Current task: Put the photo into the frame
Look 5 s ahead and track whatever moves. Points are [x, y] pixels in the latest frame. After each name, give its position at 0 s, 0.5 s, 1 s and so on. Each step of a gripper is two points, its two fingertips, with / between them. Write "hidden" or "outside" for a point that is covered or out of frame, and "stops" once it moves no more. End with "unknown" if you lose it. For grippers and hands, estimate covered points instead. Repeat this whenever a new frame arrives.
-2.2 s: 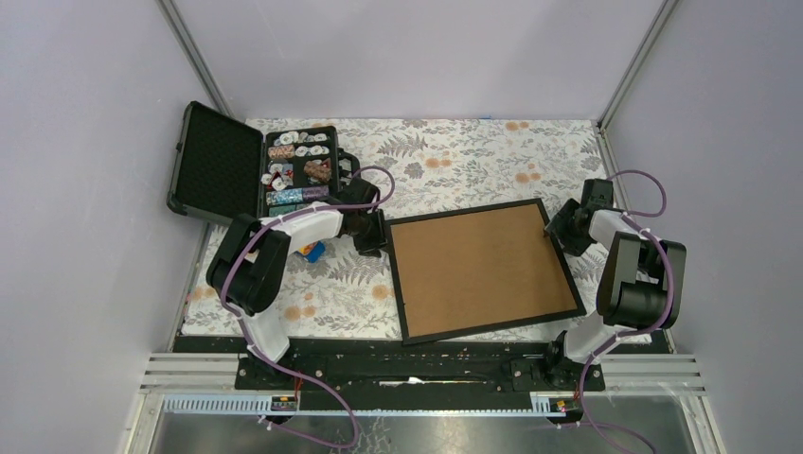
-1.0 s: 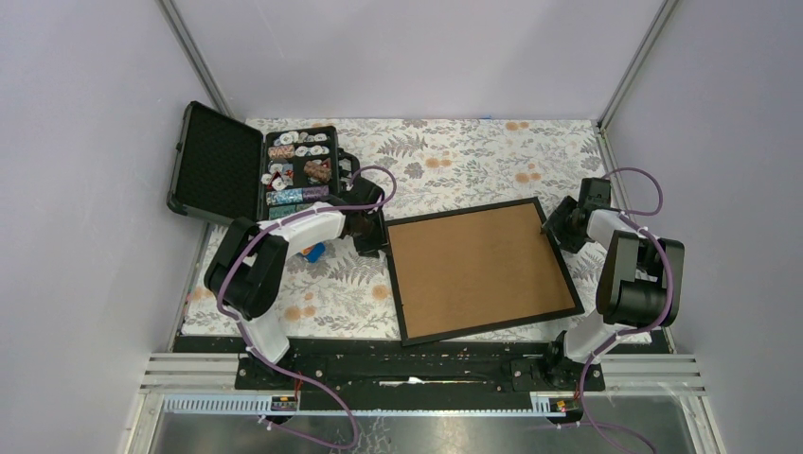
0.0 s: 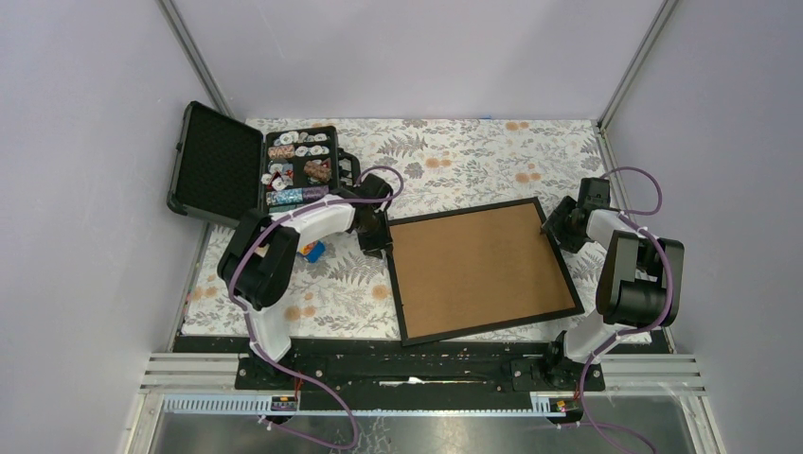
black picture frame with brown backing: [479, 268] [479, 268] [474, 269] [465, 271] [463, 267] [457, 258] [464, 255] [467, 255] [467, 255] [465, 252] [462, 250]
robot's left gripper: [383, 257]/[391, 255] [385, 258]/[393, 256] [380, 254]/[400, 253] [374, 219]/[406, 214] [377, 222]/[406, 218] [373, 226]/[402, 223] [374, 230]/[403, 226] [376, 243]/[406, 238] [382, 261]/[408, 255] [381, 266]/[400, 266] [377, 269]/[389, 269]
robot's right gripper: [542, 232]/[558, 245] [541, 232]/[558, 245] [534, 232]/[556, 245] [493, 238]/[527, 248] [506, 313]/[527, 335] [522, 294]/[522, 294] [548, 238]/[548, 238] [524, 235]/[556, 246] [520, 259]/[537, 267] [524, 237]/[532, 242] [522, 235]/[530, 239]

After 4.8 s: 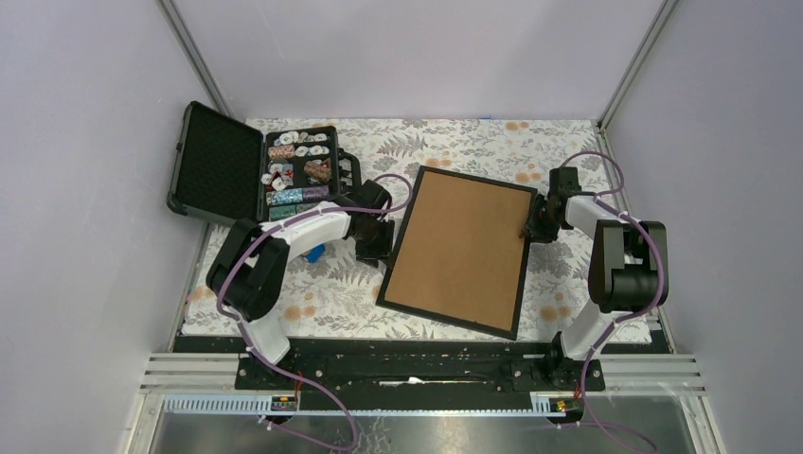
robot's left gripper: [378, 265]/[391, 265] [378, 269]/[389, 270] [381, 270]/[391, 270] [384, 273]/[392, 274] [382, 269]/[396, 270] [380, 214]/[396, 212] [386, 220]/[396, 219] [381, 226]/[391, 226] [386, 228]/[395, 228] [388, 228]/[397, 229] [394, 229]/[402, 230]
robot's right gripper: [522, 235]/[530, 239] [522, 235]/[530, 239] [522, 235]/[530, 239] [521, 235]/[530, 239] [518, 232]/[529, 237] [521, 221]/[521, 221] [517, 217]/[517, 217] stops

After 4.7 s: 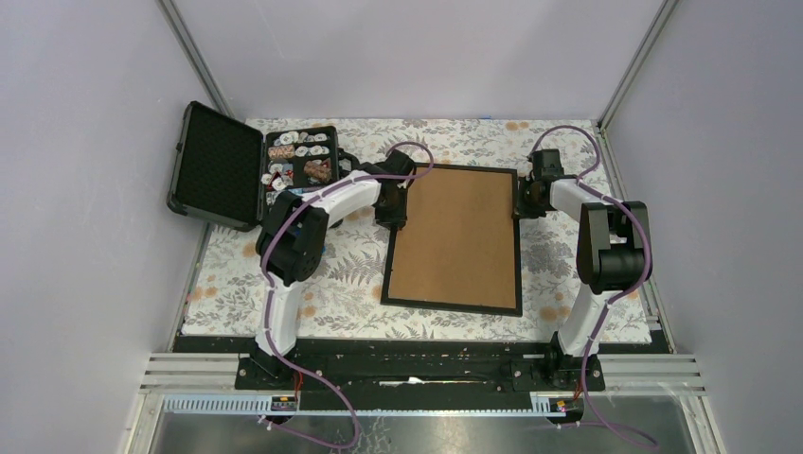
robot's left gripper: [392, 229]/[401, 229] [393, 229]/[405, 229] [394, 235]/[409, 234] [390, 245]/[411, 243] [384, 209]/[398, 206] [380, 203]/[387, 202] [381, 202]/[388, 201] [383, 203]/[390, 202] [384, 203]/[391, 202] [388, 202]/[394, 201] [384, 207]/[398, 204]

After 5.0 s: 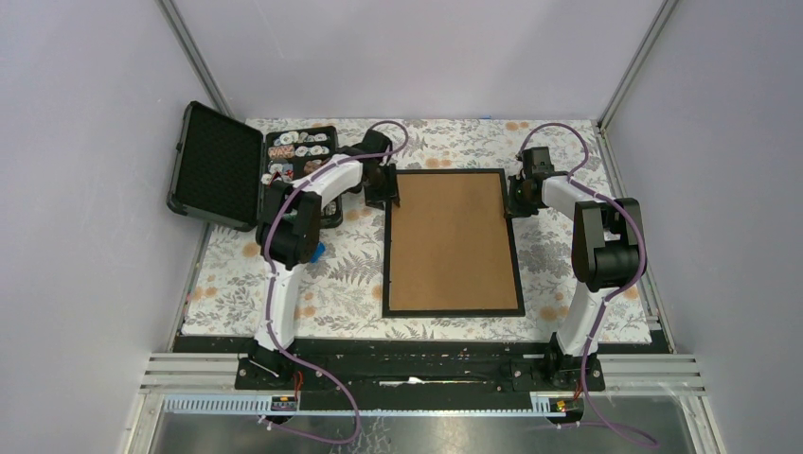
black picture frame with brown backing: [450, 242] [450, 242] [450, 242] [450, 242] [449, 240] [448, 240] [446, 240] [448, 240] [459, 245] [465, 247] [466, 247]
robot's left gripper: [384, 207]/[398, 204] [381, 206]/[391, 203] [381, 204]/[389, 202] [382, 201]/[390, 199] [384, 198]/[391, 196] [385, 198]/[393, 197] [383, 203]/[409, 203] [375, 255]/[405, 252] [425, 295]/[455, 295] [437, 252]/[467, 258] [393, 179]/[425, 179]
robot's right gripper: [507, 216]/[508, 216] [507, 216]/[508, 216] [507, 216]/[508, 216] [507, 216]/[508, 216] [506, 216]/[508, 216] [506, 216]/[507, 216] [489, 218]/[510, 223] [484, 229]/[509, 237] [481, 194]/[505, 202] [508, 190]/[539, 197] [543, 252]/[571, 271]

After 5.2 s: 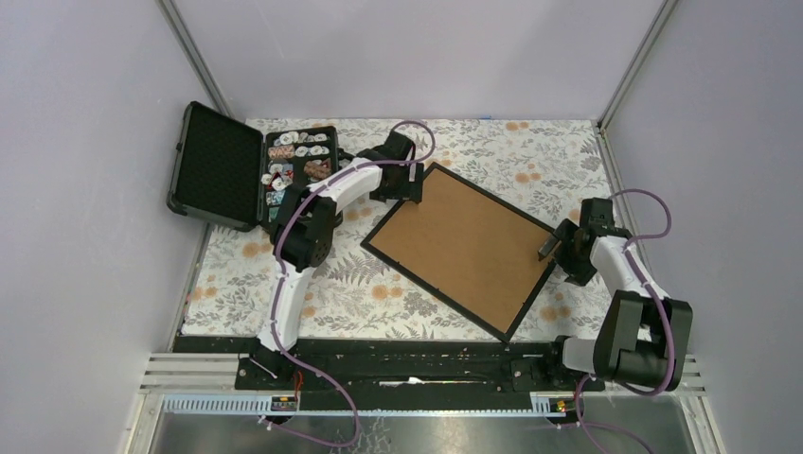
robot's left gripper: [385, 199]/[416, 200] [385, 213]/[414, 211] [377, 253]/[407, 250] [368, 250]/[385, 248] [370, 260]/[383, 259] [373, 266]/[385, 265] [374, 267]/[386, 265] [376, 267]/[388, 266] [376, 268]/[390, 269] [383, 237]/[400, 237] [377, 221]/[385, 220]
robot's right gripper: [541, 258]/[565, 277] [532, 249]/[547, 262] [532, 213]/[549, 226] stops

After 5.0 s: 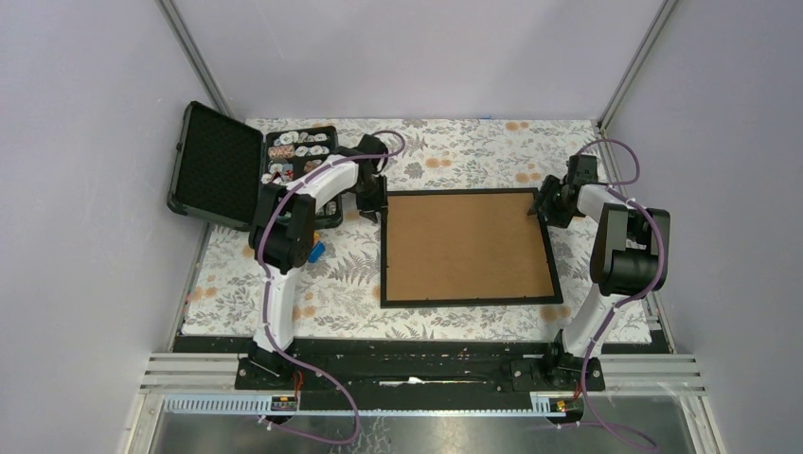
black picture frame with brown backing: [467, 247] [464, 246] [464, 246] [464, 246] [464, 246] [464, 246] [467, 249] [477, 253] [479, 252] [480, 241] [483, 225]
robot's left gripper: [377, 220]/[385, 219] [375, 216]/[385, 215] [368, 214]/[380, 211] [373, 214]/[384, 212] [374, 214]/[385, 212] [382, 214]/[393, 213] [383, 222]/[411, 220] [390, 246]/[416, 240] [393, 254]/[416, 246] [414, 274]/[435, 271] [417, 267]/[447, 270]
robot's right gripper: [529, 213]/[545, 222] [528, 213]/[544, 222] [527, 213]/[543, 222] [527, 213]/[543, 222] [527, 213]/[543, 222] [527, 213]/[543, 222] [520, 218]/[550, 229] [534, 251]/[565, 273] [529, 293]/[544, 310] [538, 262]/[549, 270] [523, 213]/[554, 227]

